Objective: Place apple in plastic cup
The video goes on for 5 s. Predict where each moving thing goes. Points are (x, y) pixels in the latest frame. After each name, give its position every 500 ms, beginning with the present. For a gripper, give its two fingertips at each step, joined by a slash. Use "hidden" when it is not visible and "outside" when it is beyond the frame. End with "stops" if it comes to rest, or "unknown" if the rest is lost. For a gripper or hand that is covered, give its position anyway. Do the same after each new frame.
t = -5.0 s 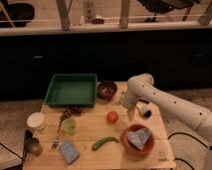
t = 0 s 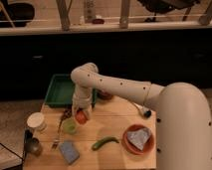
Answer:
red apple: (81, 117) (80, 117) (79, 116) (78, 116) (78, 116) (77, 116) (76, 115) (75, 115) (74, 115) (73, 115) (72, 114)
robot's right gripper: (81, 119)/(79, 118) (76, 120)/(75, 119) (75, 120)/(73, 119) (74, 119)/(72, 119) (74, 119)/(71, 119) (75, 119)/(69, 118) (75, 119)/(69, 118) (74, 118)/(69, 118) (73, 118)/(69, 117) stops

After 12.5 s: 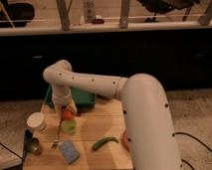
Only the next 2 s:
red apple: (68, 114) (66, 116) (64, 118) (65, 121) (69, 124)
robot's right gripper: (66, 117)/(63, 117) (64, 121)/(60, 121) (71, 122)/(53, 123) (75, 120)/(50, 122) (76, 120)/(51, 122)

